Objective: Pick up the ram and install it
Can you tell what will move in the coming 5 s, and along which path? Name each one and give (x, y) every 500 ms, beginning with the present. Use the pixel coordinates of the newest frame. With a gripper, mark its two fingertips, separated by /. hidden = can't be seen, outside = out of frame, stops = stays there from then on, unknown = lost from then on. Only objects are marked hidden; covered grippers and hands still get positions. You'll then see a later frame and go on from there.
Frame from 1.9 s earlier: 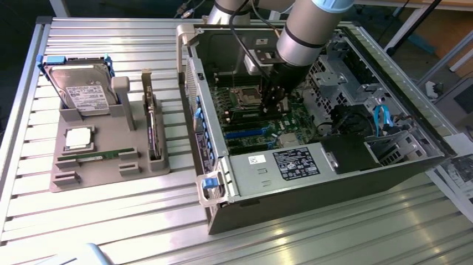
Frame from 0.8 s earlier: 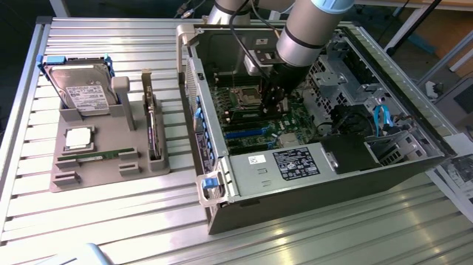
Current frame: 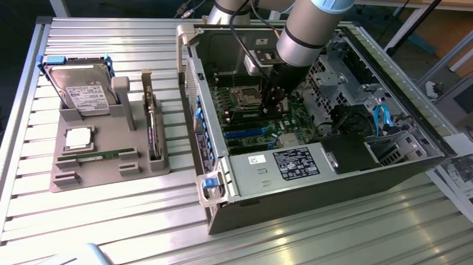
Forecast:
black robot gripper: (262, 111)/(266, 111) (262, 112)/(266, 112) (262, 112)/(266, 112) (262, 113)/(266, 113) (262, 113)/(265, 113) (262, 111)/(266, 111) (264, 106)/(268, 106) (266, 100)/(270, 100) (268, 94)/(272, 94) (270, 88)/(274, 88) (275, 84)/(279, 84)

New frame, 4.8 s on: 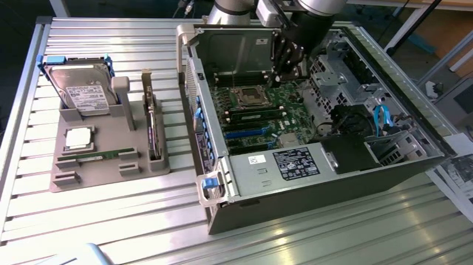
black robot gripper: (271, 85)/(275, 85) (280, 84)/(284, 84) (290, 84)/(293, 84) (299, 83)/(303, 83) (305, 83)/(308, 83) stops

